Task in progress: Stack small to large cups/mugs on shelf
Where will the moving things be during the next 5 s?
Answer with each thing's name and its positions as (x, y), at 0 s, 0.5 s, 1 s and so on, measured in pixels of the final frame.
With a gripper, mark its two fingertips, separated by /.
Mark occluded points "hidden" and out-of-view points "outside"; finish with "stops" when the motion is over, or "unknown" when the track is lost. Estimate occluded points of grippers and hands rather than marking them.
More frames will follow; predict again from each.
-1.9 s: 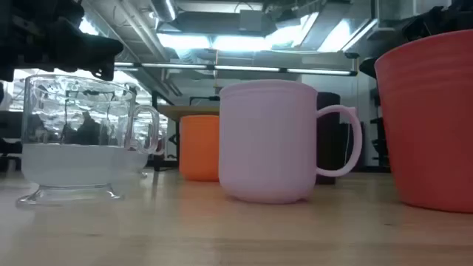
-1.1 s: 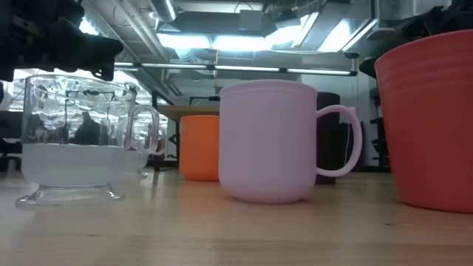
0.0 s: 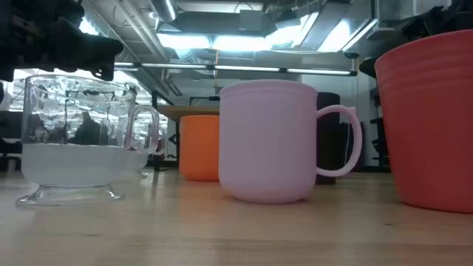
robot's left gripper: (121, 47)/(119, 46) (121, 47)/(119, 46) (121, 47)/(119, 46) (121, 47)/(119, 46) (121, 47)/(119, 46) (121, 43)/(119, 42) (133, 49)/(125, 40) (140, 32)/(134, 20) (158, 45)/(155, 36) (145, 69)/(136, 59) (130, 101)/(122, 95)
robot's right gripper: (359, 65)/(356, 67) (359, 65)/(356, 67) (359, 61)/(356, 64) (359, 58)/(356, 61) (358, 58)/(356, 61) (361, 51)/(353, 61) (352, 57)/(348, 66) (352, 52)/(348, 61) (353, 62)/(348, 70) (353, 66)/(348, 75) (353, 67)/(348, 75)

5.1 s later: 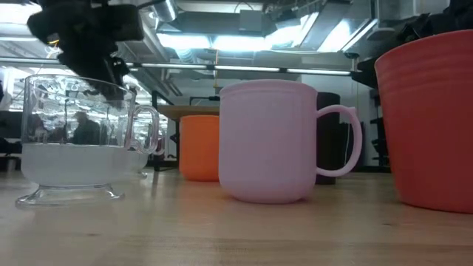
small clear glass mug: (131, 146) (131, 146) (131, 146) (131, 146) (134, 137) (148, 112) (184, 81) (197, 80) (196, 93) stops
robot's left gripper: (126, 108)/(117, 103) (127, 118)/(119, 117) (126, 126)/(118, 125) (125, 135)/(116, 136) (123, 135)/(121, 135) (154, 78)/(154, 78) (202, 42)/(202, 42) (204, 80)/(204, 80) (197, 86)/(197, 86) stops
robot's right gripper: (353, 67)/(348, 75) (353, 68)/(348, 76) (353, 70)/(348, 78) (353, 70)/(348, 78) (353, 70)/(348, 78) (353, 69)/(348, 77) (352, 54)/(347, 64) (352, 63)/(347, 71) stops

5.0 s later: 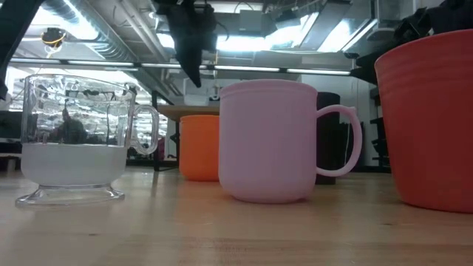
robot's left gripper: (198, 85)/(198, 85) (195, 86)/(195, 86) (195, 87)/(195, 86) (194, 78)/(193, 77) (201, 45)/(202, 41) (208, 22)/(208, 13) (185, 0)/outside (154, 26)/(158, 5) (106, 60)/(106, 40) (88, 97)/(90, 82) (88, 114)/(89, 102)
robot's right gripper: (352, 63)/(347, 71) (352, 63)/(347, 71) (352, 62)/(347, 71) (352, 62)/(347, 71) (352, 62)/(347, 71) (353, 60)/(348, 69) (358, 56)/(350, 66) stops

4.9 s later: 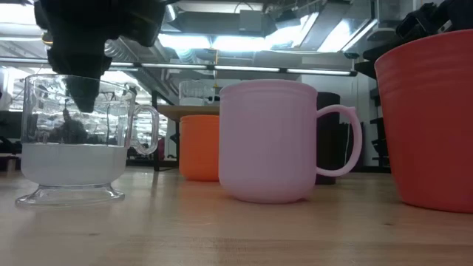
large clear glass mug: (81, 138) (81, 138) (72, 136) (103, 74) (157, 39) (176, 60) (181, 85) (183, 87) (186, 88) stops
robot's left gripper: (89, 112)/(91, 99) (85, 141)/(86, 133) (77, 154)/(77, 149) (85, 117)/(85, 116) (163, 44)/(163, 44) (172, 67)/(172, 67) (177, 89)/(177, 89) (179, 92)/(179, 92) (183, 92)/(183, 92) (187, 86)/(188, 85) (206, 48)/(207, 47)

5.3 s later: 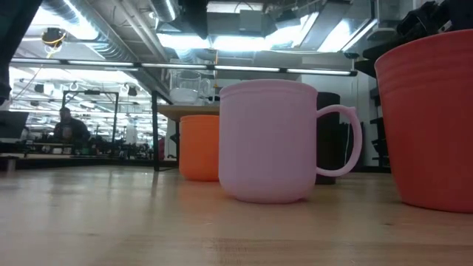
orange plastic mug: (211, 148) (211, 148) (211, 148) (211, 148) (211, 148) (211, 148) (211, 148) (211, 148) (211, 148) (215, 129) (226, 77)
robot's left gripper: (203, 38)/(204, 35) outside (178, 16)/(177, 11) (158, 35)/(157, 29) (152, 34)/(149, 27) (146, 35)/(142, 29) (145, 50)/(142, 45) stops
robot's right gripper: (359, 55)/(351, 64) (360, 35)/(352, 45) (357, 23)/(349, 34) (330, 10)/(325, 22) (276, 7)/(272, 22) (240, 34)/(237, 50) (217, 73)/(212, 85) (201, 108)/(200, 114) (199, 138)/(199, 140) (202, 139)/(202, 139) (226, 63)/(226, 63)

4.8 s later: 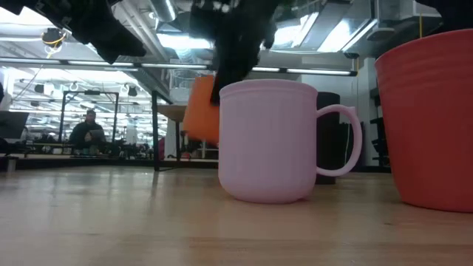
orange plastic mug: (218, 111) (239, 27) (248, 54) (244, 77) (244, 87) (246, 88) (245, 89) stops
robot's right gripper: (207, 102)/(207, 102) (236, 12)/(236, 12) (242, 41)/(242, 42) (238, 71)/(238, 71) (238, 80)/(238, 80) (241, 81)/(241, 81) (242, 80)/(241, 81) (239, 75)/(237, 77) (261, 36)/(259, 38) (268, 65)/(267, 69) (260, 77)/(260, 81)

